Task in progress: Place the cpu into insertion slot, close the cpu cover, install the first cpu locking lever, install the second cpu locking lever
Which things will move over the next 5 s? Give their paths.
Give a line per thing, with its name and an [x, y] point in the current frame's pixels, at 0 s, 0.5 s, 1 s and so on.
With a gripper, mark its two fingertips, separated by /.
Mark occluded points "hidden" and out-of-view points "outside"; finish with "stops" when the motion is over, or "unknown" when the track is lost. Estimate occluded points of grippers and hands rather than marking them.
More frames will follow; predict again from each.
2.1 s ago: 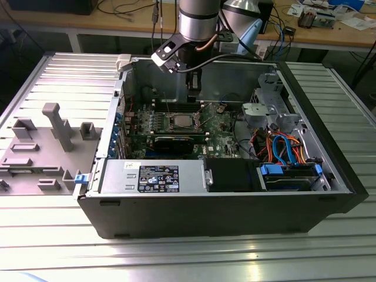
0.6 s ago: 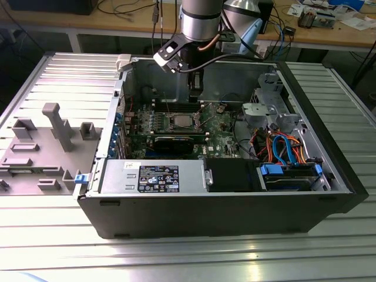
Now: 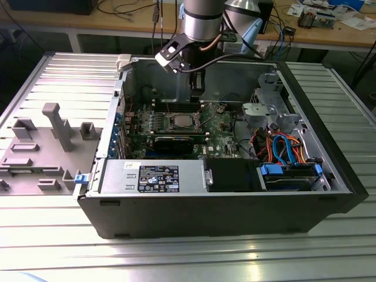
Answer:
gripper: [194, 102]/[194, 101] [195, 102]/[195, 101] [195, 102]/[195, 101] [196, 102]/[196, 101] [197, 102]/[197, 102] [197, 102]/[197, 102] [199, 102]/[199, 102] stops

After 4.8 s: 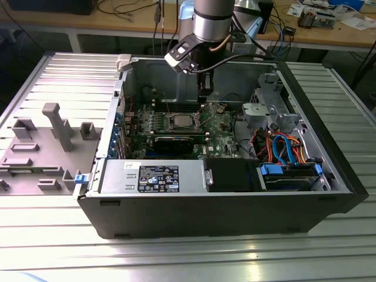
gripper: [201, 102]/[201, 102] [201, 102]/[201, 102] [202, 102]/[202, 102] [204, 102]/[204, 102] [209, 103]/[209, 102] [217, 103]/[217, 103] [220, 106]/[220, 105] [221, 109]/[221, 109] [219, 110]/[219, 110] stops

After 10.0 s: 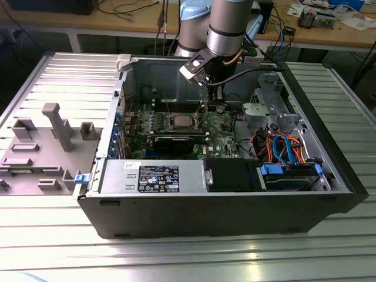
gripper: [212, 110]/[212, 110] [211, 110]/[211, 110] [209, 111]/[209, 111] [208, 111]/[208, 111] [208, 111]/[208, 111] [207, 111]/[207, 111] [207, 112]/[207, 111] [206, 112]/[206, 112] stops

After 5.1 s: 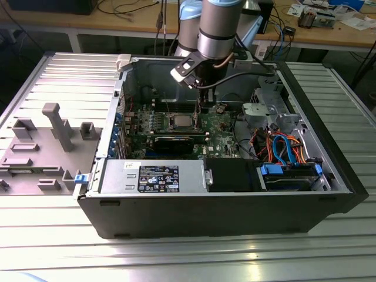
metal CPU socket cover: [197, 112] [193, 114] [188, 117] [184, 120] stops
gripper: [203, 112]/[203, 112] [202, 112]/[202, 112] [201, 112]/[201, 112] [201, 113]/[201, 112] [197, 114]/[197, 114] [193, 117]/[193, 116] [188, 118]/[188, 117] [184, 118]/[184, 118] [181, 119]/[181, 119] [181, 119]/[181, 119] [177, 119]/[177, 119]

